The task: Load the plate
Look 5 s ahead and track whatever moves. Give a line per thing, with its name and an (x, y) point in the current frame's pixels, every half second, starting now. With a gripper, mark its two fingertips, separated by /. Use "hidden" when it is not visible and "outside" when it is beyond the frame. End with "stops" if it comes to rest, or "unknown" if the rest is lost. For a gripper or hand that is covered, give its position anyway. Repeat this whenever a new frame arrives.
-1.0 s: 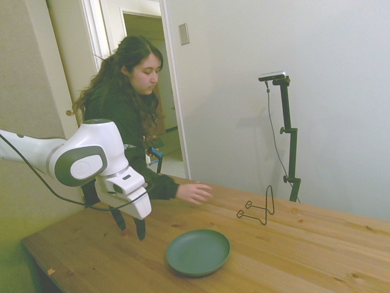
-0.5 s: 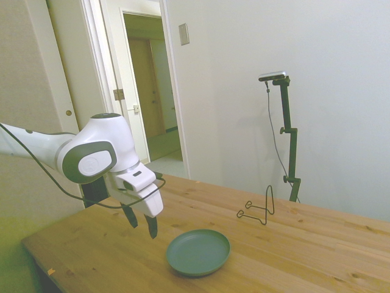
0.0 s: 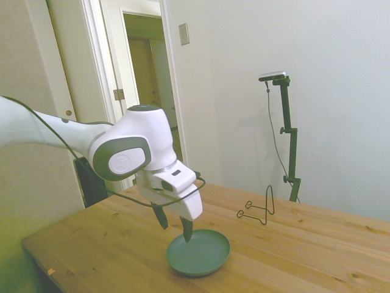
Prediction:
teal plate: (198, 253) (198, 253) (198, 253) (198, 253) (198, 253) (198, 253) (196, 252) (193, 248) (183, 229) (186, 194) (212, 176)
gripper: (187, 238)/(167, 226) (224, 258)/(201, 242) (233, 265)/(210, 248) (235, 269)/(212, 252) (232, 271)/(208, 255) (227, 269)/(212, 259) (224, 265)/(218, 261) (218, 258)/(218, 258) (204, 228)/(204, 228) (201, 186)/(201, 186) (227, 167)/(227, 167)

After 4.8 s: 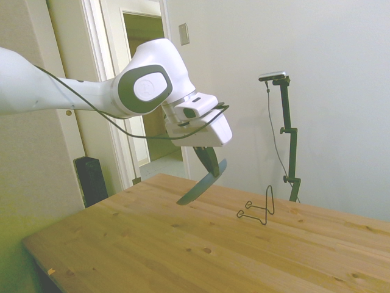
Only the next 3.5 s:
teal plate: (202, 182) (228, 166) (236, 161) (248, 164) (255, 166) (259, 172) (261, 181) (261, 186)
gripper: (216, 173)/(216, 173) (237, 158)/(237, 158) (241, 148)/(241, 148) (249, 152)/(249, 152) (253, 150)/(253, 150) (254, 159)/(254, 159) (255, 169)/(255, 169) (254, 175)/(254, 175)

